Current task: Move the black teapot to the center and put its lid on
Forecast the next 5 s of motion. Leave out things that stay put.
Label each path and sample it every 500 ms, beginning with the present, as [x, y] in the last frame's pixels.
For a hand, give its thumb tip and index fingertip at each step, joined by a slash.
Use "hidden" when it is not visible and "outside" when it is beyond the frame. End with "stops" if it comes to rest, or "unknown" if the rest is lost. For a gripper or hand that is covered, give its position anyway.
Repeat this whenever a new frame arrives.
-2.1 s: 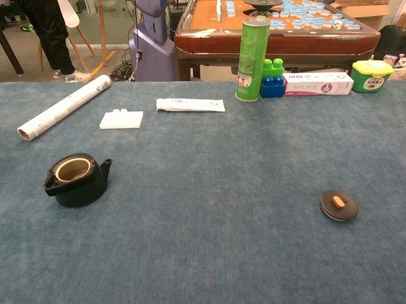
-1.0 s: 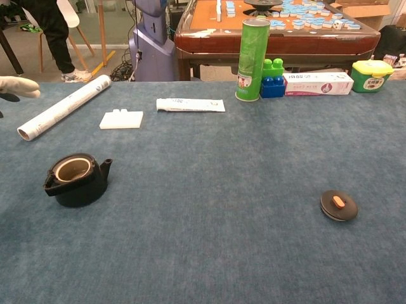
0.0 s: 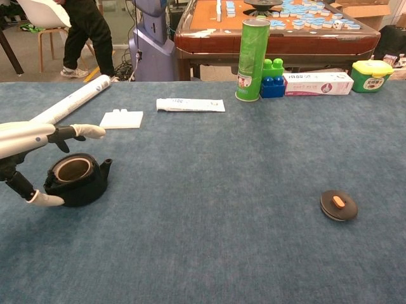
black teapot: [78, 180] [80, 172] [81, 162] [83, 152] [85, 146] [129, 129] [162, 137] [184, 149] [186, 162] [185, 165] [185, 165]
left robot hand: [63, 202]/[103, 136] [66, 188]/[92, 140] [67, 161]/[69, 143] [73, 130]/[56, 128] [81, 113]/[62, 113] [128, 94]/[106, 92] [166, 104]/[146, 101] [191, 117]/[171, 112] [191, 129]/[189, 120] [181, 133]/[194, 105] [147, 120]/[163, 81]

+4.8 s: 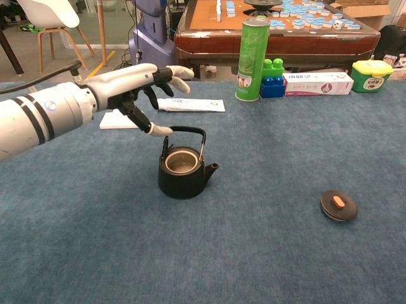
left robot hand: [172, 131]/[188, 92] [98, 98]/[111, 58] [4, 68]/[10, 25] outside outside outside outside outside outside outside outside
right robot hand: outside outside outside [380, 165]/[343, 124] [342, 201]/[306, 165] [358, 216]/[322, 182] [362, 219]/[326, 185] [359, 220]/[324, 188] [355, 220]/[321, 188] [353, 222]/[319, 190] [350, 222]/[320, 192]

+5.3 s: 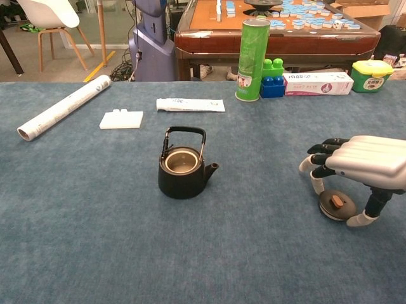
round black lid with orange knob: [338, 205] [305, 162] [256, 140] [219, 134] [195, 144] [186, 145] [184, 149] [182, 151] [181, 155] [181, 160] [181, 160]
right robot hand: [348, 222]/[320, 193] [314, 179]/[289, 149] [264, 157]/[241, 129] [226, 150]/[206, 124] [203, 160]/[183, 133] [195, 160]/[175, 135] [193, 164]/[172, 139] [191, 166]/[170, 141] [188, 166]/[165, 138] [192, 157]/[165, 124] [251, 110]/[223, 75]

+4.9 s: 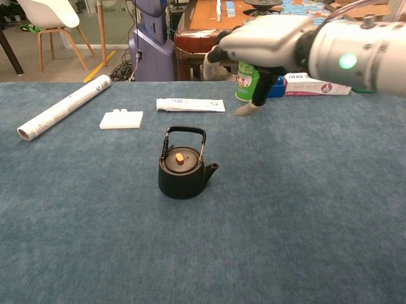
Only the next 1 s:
right robot hand: [237, 113]/[209, 79] [355, 100]/[331, 61] outside

